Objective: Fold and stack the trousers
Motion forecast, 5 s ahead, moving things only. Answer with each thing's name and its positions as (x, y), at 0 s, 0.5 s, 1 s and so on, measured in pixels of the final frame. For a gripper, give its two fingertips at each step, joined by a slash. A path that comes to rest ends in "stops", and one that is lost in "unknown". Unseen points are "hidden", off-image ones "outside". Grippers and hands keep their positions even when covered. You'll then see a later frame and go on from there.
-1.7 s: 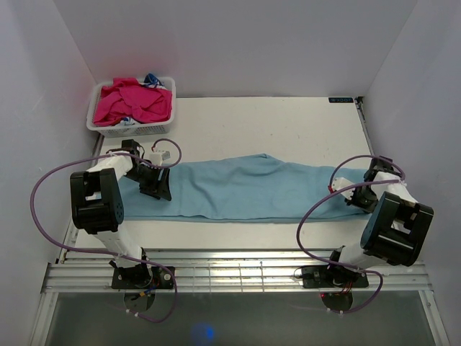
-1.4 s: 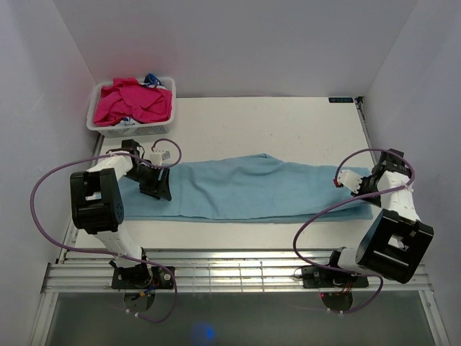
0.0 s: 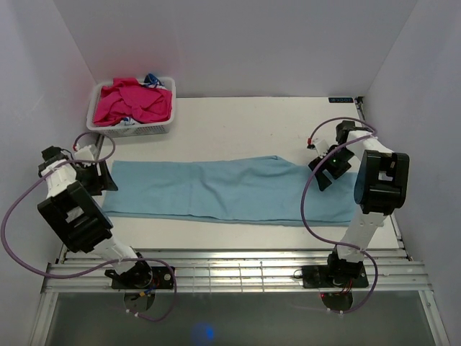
light blue trousers: (243, 192) (249, 191) (249, 191) (226, 189) (233, 188) (249, 188) (253, 189) stops
robot's left gripper: (103, 192)/(118, 188) (106, 195)/(119, 191) (127, 188)/(129, 187) (94, 178)/(94, 178) (135, 152)/(135, 152) (207, 163)/(207, 163) (232, 178)/(232, 178) (223, 174)/(238, 176) (144, 161)/(161, 157) (146, 185)/(160, 180) (146, 183)/(160, 178)
robot's right gripper: (322, 190)/(335, 179) (328, 190)/(342, 178) (328, 190)/(342, 178) (325, 186)/(339, 175) (340, 181)/(356, 173) (348, 189)/(366, 185) (348, 189)/(366, 185) (348, 188)/(366, 184) (295, 153)/(307, 150) (243, 170)/(254, 171) (232, 181)/(243, 182)

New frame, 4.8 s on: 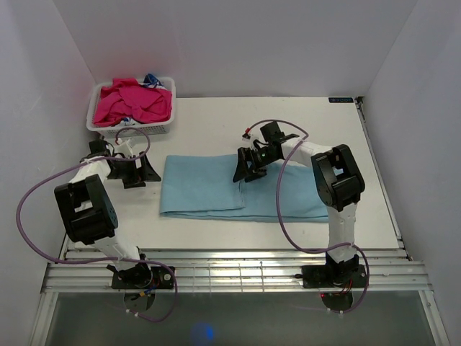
light blue trousers: (254, 189) (254, 190) (255, 194) (256, 195) (257, 195) (245, 192) (221, 185) (211, 181) (227, 182) (245, 183) (255, 184)
robot's left gripper: (146, 184)/(160, 179) (146, 182)/(160, 177) (147, 183)/(160, 178) (153, 192)/(165, 187) (159, 194)/(168, 189) (171, 196)/(171, 196) (140, 178)/(140, 178) (131, 162)/(131, 162) (167, 150)/(167, 150) (233, 152)/(233, 152) (281, 177)/(281, 177)
robot's right gripper: (233, 180)/(245, 180) (234, 184)/(237, 184) (238, 191)/(239, 191) (240, 190)/(241, 190) (243, 197)/(244, 197) (242, 190)/(255, 189) (318, 158)/(336, 159) (314, 188)/(326, 194) (300, 191)/(305, 195) (303, 192)/(303, 192) (302, 192)/(302, 192)

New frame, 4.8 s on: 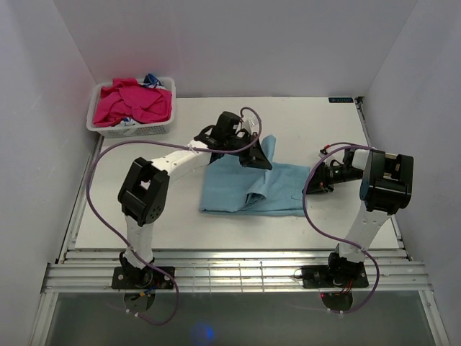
light blue trousers: (254, 185) (256, 182) (258, 180) (260, 179) (262, 179) (262, 179) (262, 179) (264, 178) (267, 177) (268, 177) (297, 158)
robot's left gripper: (272, 168)/(272, 168) (293, 180)/(293, 180) (301, 172)/(301, 172) (307, 180)/(307, 180) (276, 172)/(291, 169) (198, 128)/(215, 131) (208, 145)/(216, 146) (235, 160)/(241, 155) (224, 139)/(235, 136) (184, 125)/(201, 125) (184, 143)/(201, 142)
robot's right gripper: (302, 192)/(302, 192) (299, 193)/(299, 193) (299, 192)/(299, 193) (299, 193)/(300, 193) (322, 169)/(335, 173) (272, 176)/(284, 167) (280, 176)/(291, 169) (283, 169)/(289, 170) (295, 157)/(308, 153) (262, 199)/(275, 184) (300, 178)/(310, 162)

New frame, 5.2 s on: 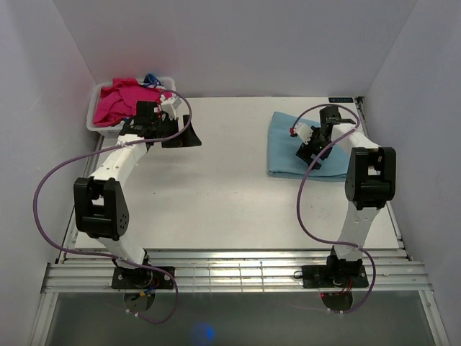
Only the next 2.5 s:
light blue trousers: (312, 149) (313, 147) (313, 146) (322, 125) (325, 118) (326, 116)
robot's left gripper: (184, 144)/(201, 143) (179, 139)/(197, 139) (172, 146)/(191, 146) (172, 155)/(191, 154) (172, 158)/(191, 157) (168, 135)/(187, 134)
robot's right gripper: (311, 167)/(320, 151) (316, 130)/(336, 120) (306, 165)/(326, 166) (322, 140)/(341, 140) (324, 131)/(342, 130) (325, 123)/(345, 121)

